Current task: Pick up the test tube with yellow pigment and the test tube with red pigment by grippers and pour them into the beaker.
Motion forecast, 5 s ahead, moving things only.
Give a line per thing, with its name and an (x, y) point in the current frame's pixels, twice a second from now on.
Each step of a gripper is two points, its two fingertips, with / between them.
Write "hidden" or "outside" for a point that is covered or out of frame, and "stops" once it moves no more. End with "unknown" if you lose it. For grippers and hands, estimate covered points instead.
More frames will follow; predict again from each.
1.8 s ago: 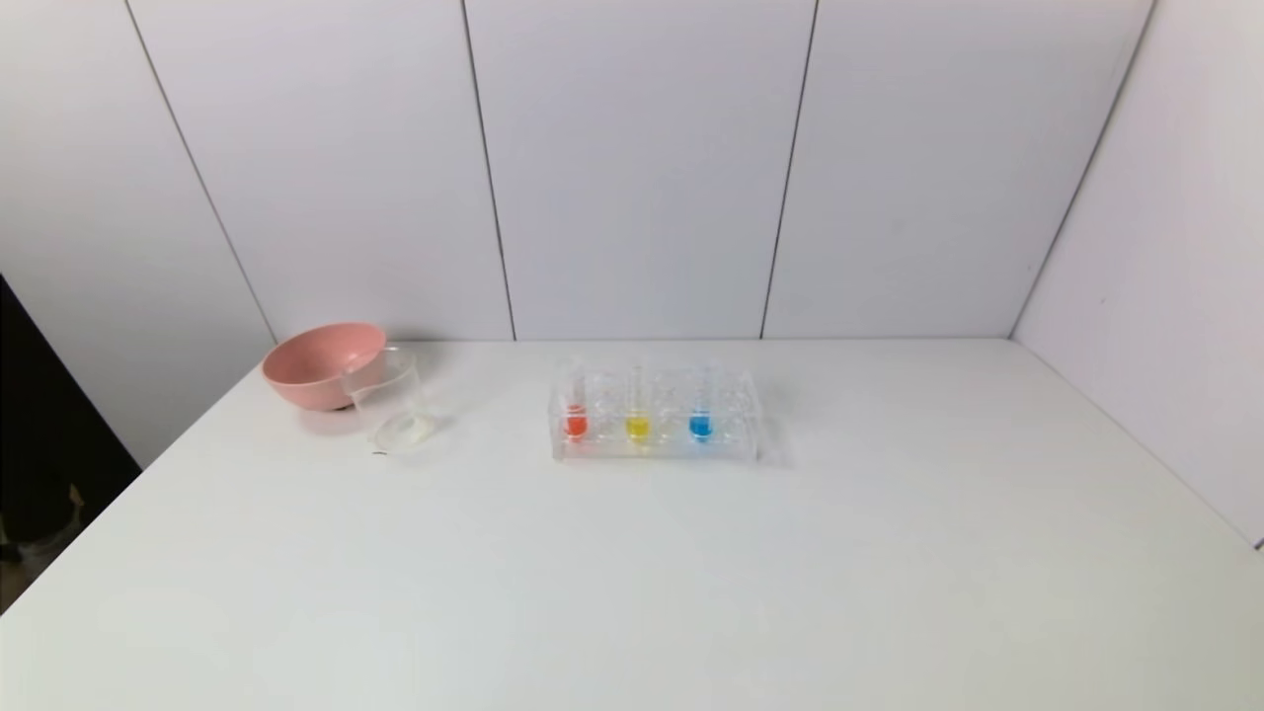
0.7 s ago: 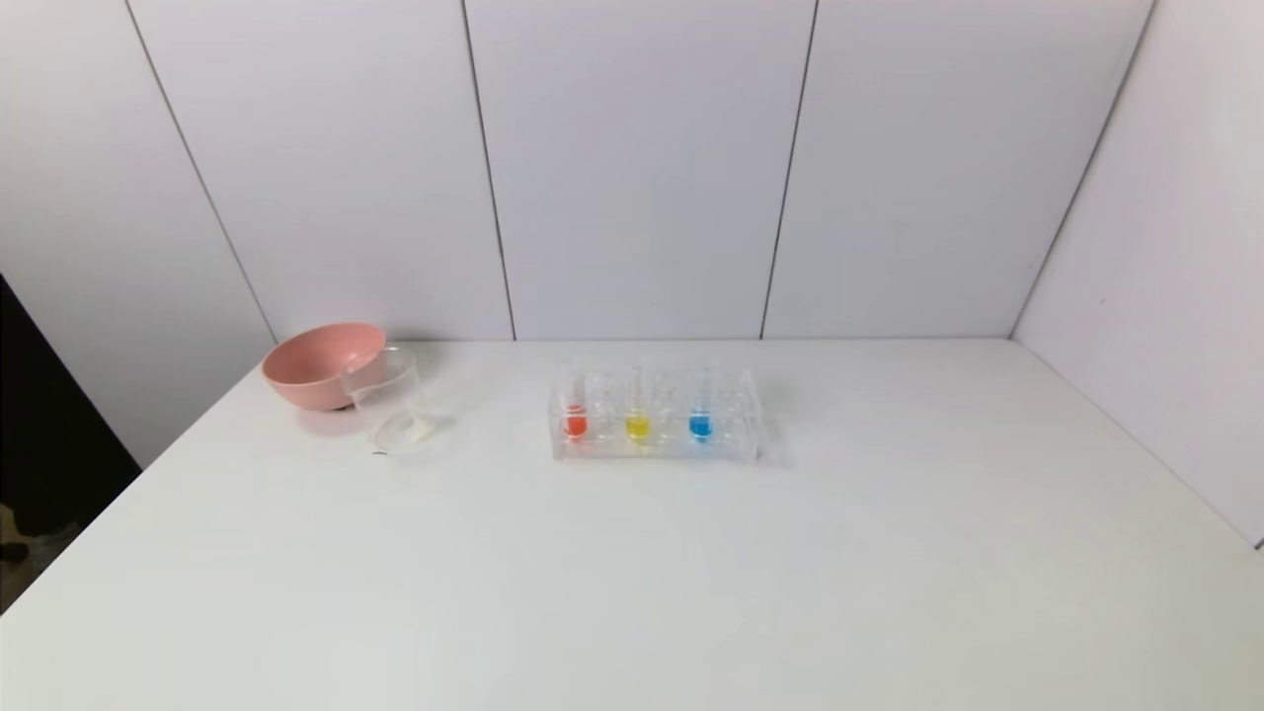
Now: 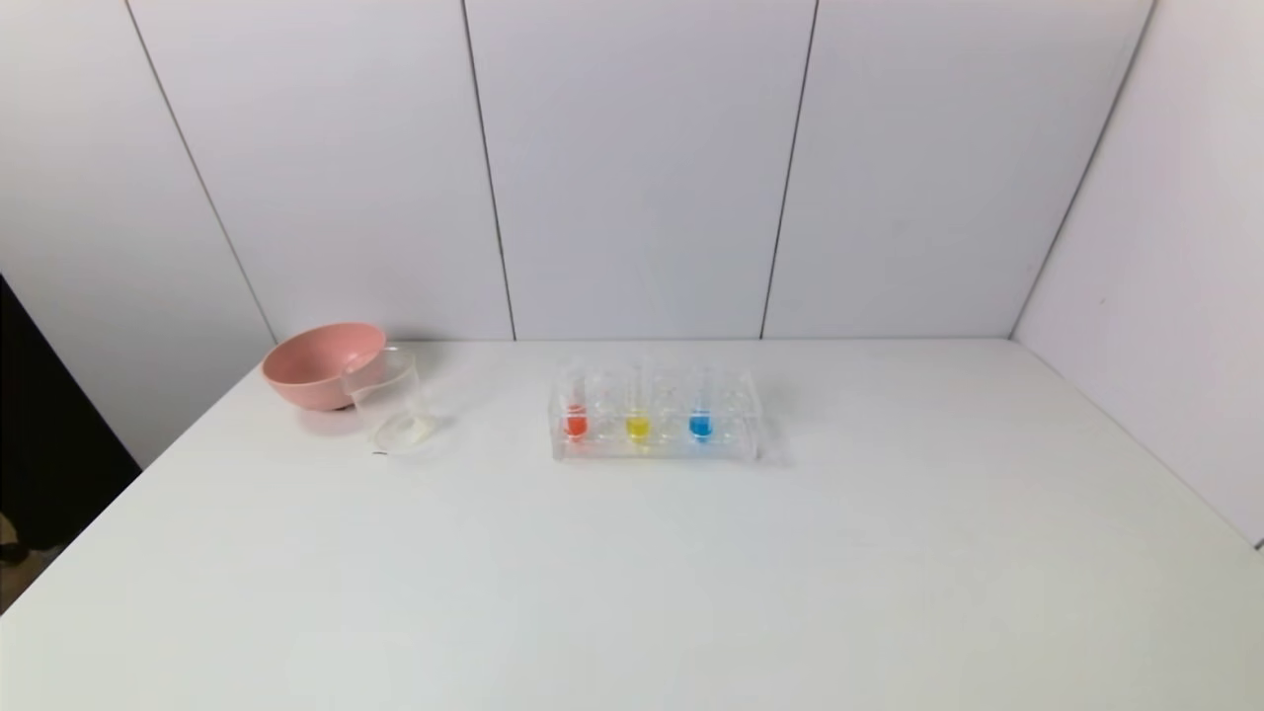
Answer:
robot's left gripper: outside outside outside/(94, 336) (224, 233)/(288, 264) (342, 234)/(401, 258) (434, 257)/(487, 281) (490, 289)/(536, 316) (525, 316)/(555, 358) (539, 340)/(564, 381) (554, 350)/(575, 393) (571, 356)/(587, 403)

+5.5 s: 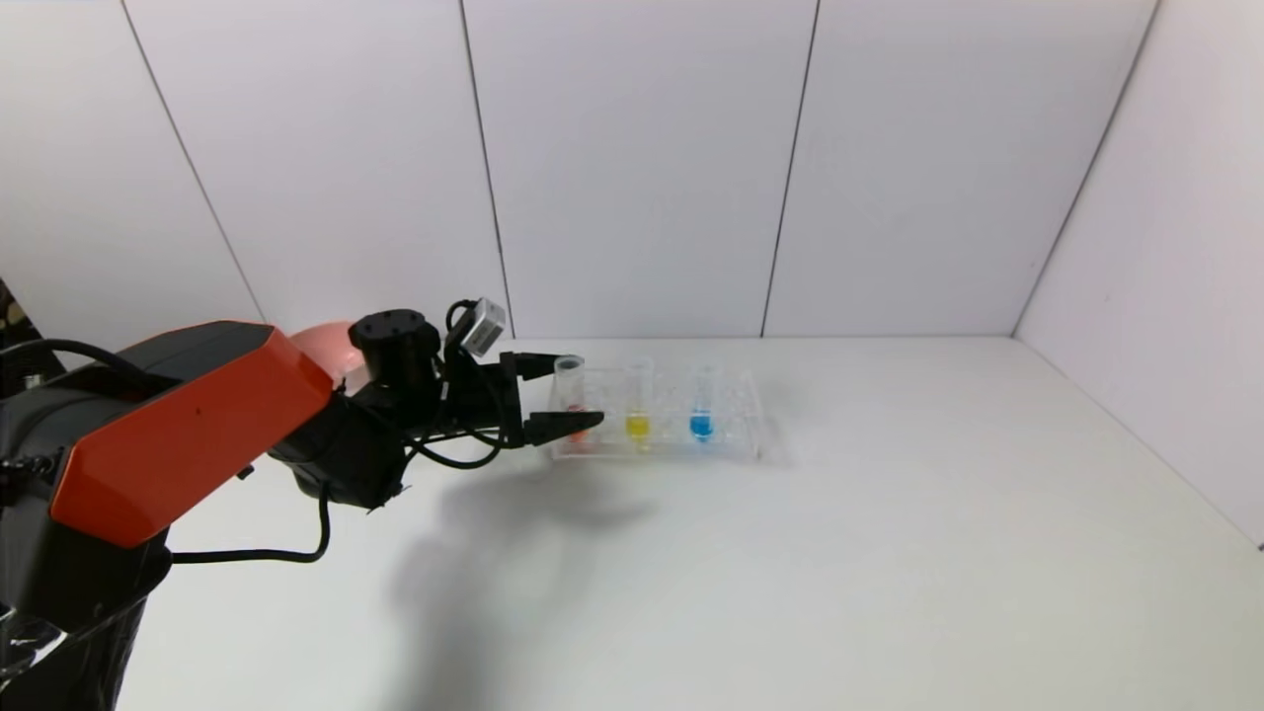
test tube with red pigment: (573, 401) (573, 404) (572, 404) (571, 401) (570, 392) (568, 373) (556, 344) (509, 290) (397, 230) (274, 206) (216, 224)
robot's left gripper: (578, 366)/(595, 412) (589, 377)/(601, 409) (593, 386)/(598, 399) (593, 382)/(598, 395) (593, 374)/(598, 386) (593, 348)/(598, 360) (583, 312)/(588, 323) (539, 256)/(548, 263) (413, 193)/(428, 194) (270, 169)/(287, 167) (229, 190)/(247, 186)

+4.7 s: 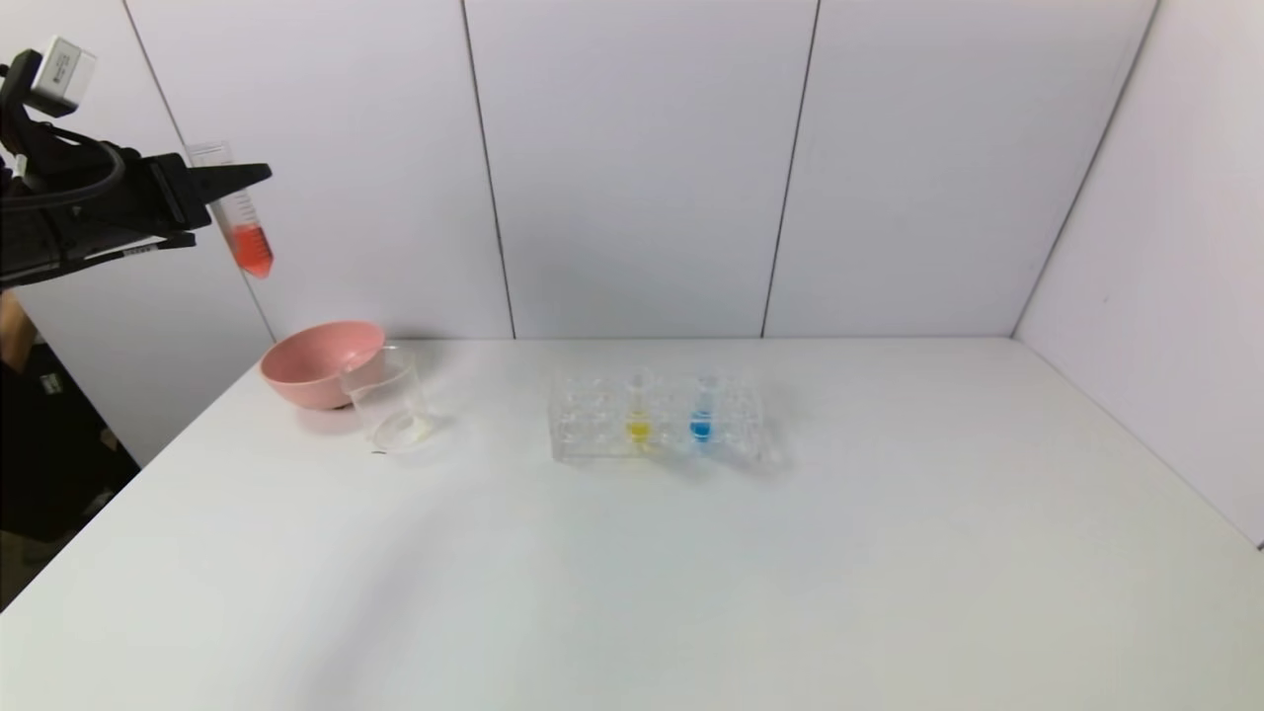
test tube with red pigment: (231, 209) (206, 236) (219, 253) (248, 280) (259, 305) (261, 320) (259, 325) (257, 326) stops
robot's left gripper: (243, 175)/(261, 173) (214, 207)/(232, 203) (224, 223)/(242, 220) (253, 252)/(269, 250) (268, 273)/(285, 275) (273, 291)/(290, 297) (276, 297)/(292, 305) (278, 306)/(294, 314) (279, 306)/(292, 317) stops

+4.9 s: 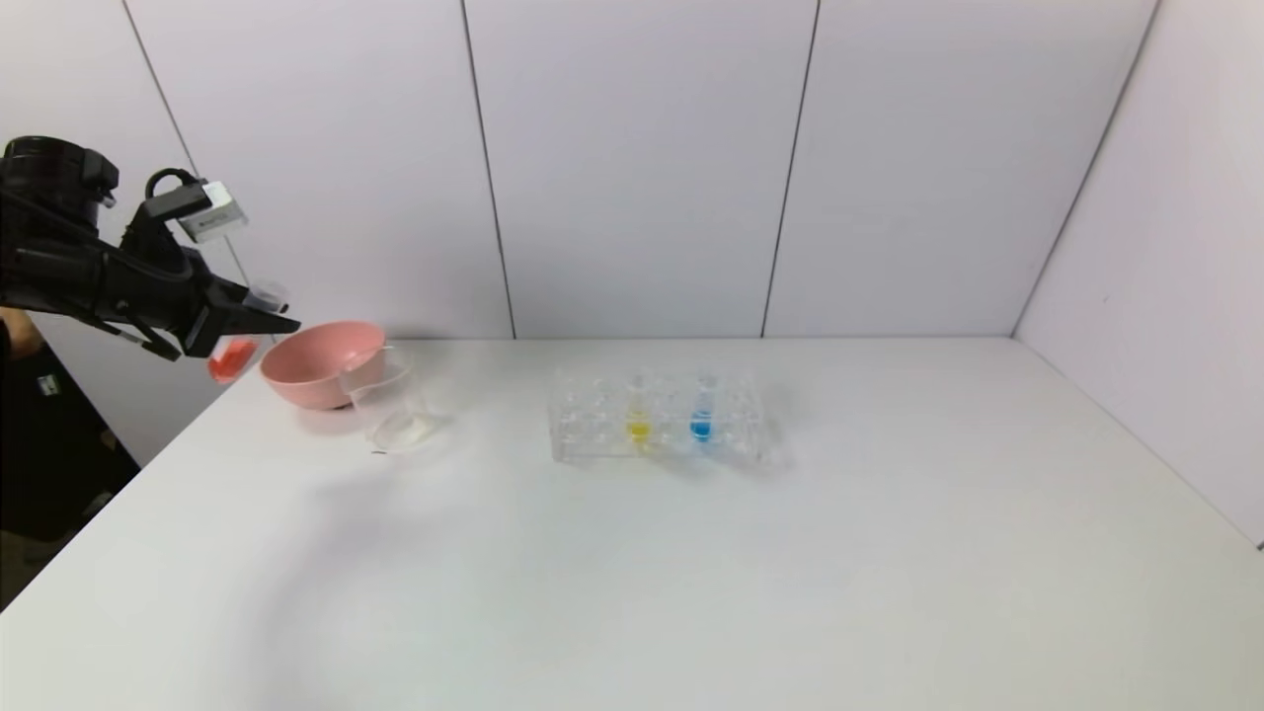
test tube with red pigment: (249, 332) (255, 334) (264, 339) (274, 343) (279, 344) (280, 345) (280, 346) (276, 347) (280, 351) stops
robot's left gripper: (279, 310)/(289, 324) (287, 317)/(291, 335) (301, 322)/(305, 340) (308, 330)/(312, 349) (315, 331)/(319, 349) (313, 333)/(318, 351) (316, 333)/(321, 351) (312, 335)/(318, 353) (318, 338)/(323, 357) stops

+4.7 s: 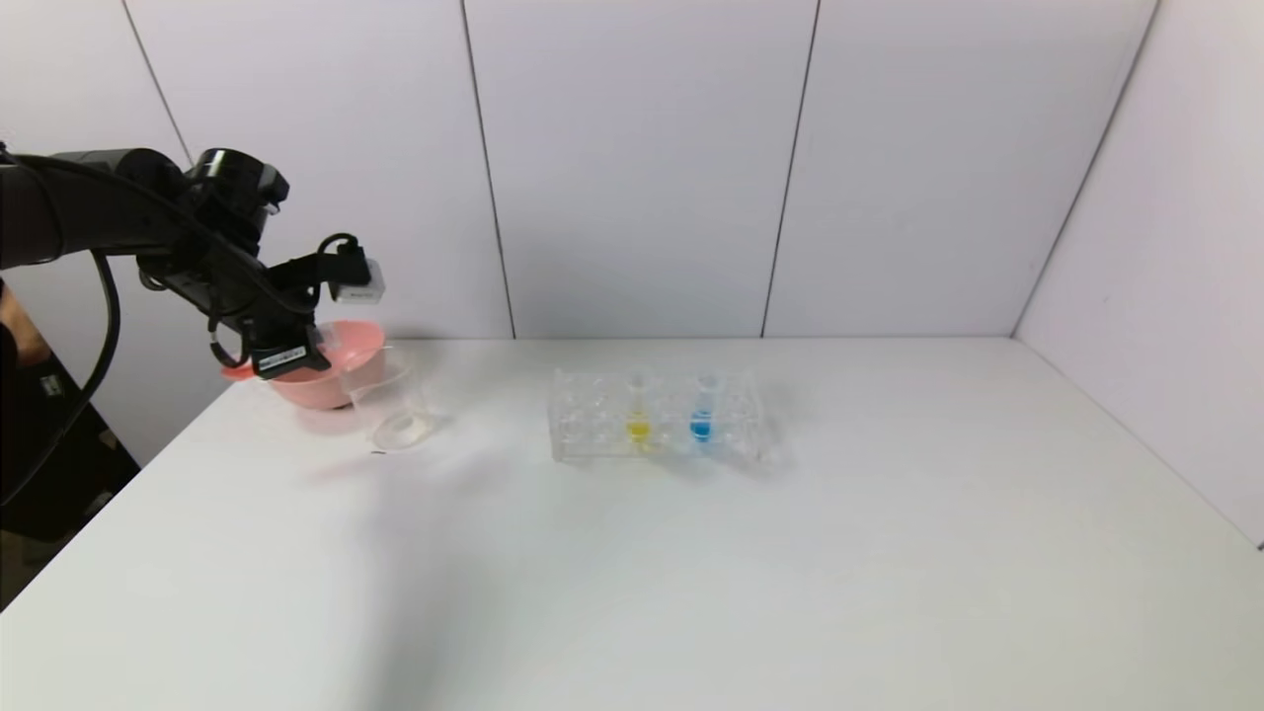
test tube with red pigment: (280, 354) (285, 357) (289, 360) (290, 362) (290, 363) (290, 361) (286, 361) (285, 359) (286, 343) (281, 282) (271, 237)
robot's left gripper: (318, 342)/(323, 362) (321, 345)/(326, 365) (319, 347)/(324, 367) (321, 348)/(325, 368) (322, 349)/(326, 369) (322, 347)/(326, 367) (315, 345)/(318, 366) (314, 345)/(316, 366) (311, 338)/(315, 359) (309, 257)/(327, 274) (272, 169)/(300, 174)

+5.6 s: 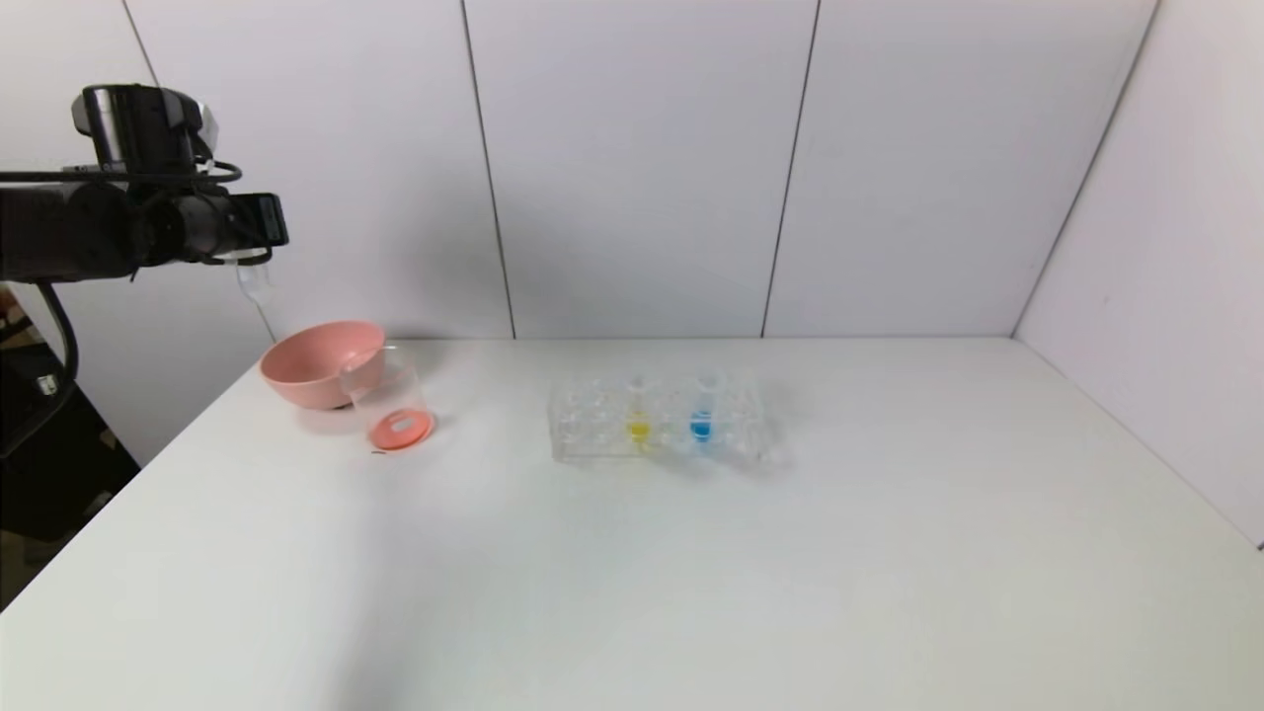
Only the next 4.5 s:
test tube with red pigment: (249, 253) (278, 296) (298, 319) (306, 324) (316, 338) (329, 356) (332, 358) (337, 359) (348, 357) hidden
robot's left gripper: (239, 221)/(266, 219) (270, 267)/(293, 264) (291, 297)/(312, 294) (300, 301)/(321, 299) (301, 309)/(322, 306) (284, 314)/(336, 307) (271, 287)/(347, 276) (255, 235)/(343, 224) (298, 239)/(394, 234) (319, 297)/(423, 313)

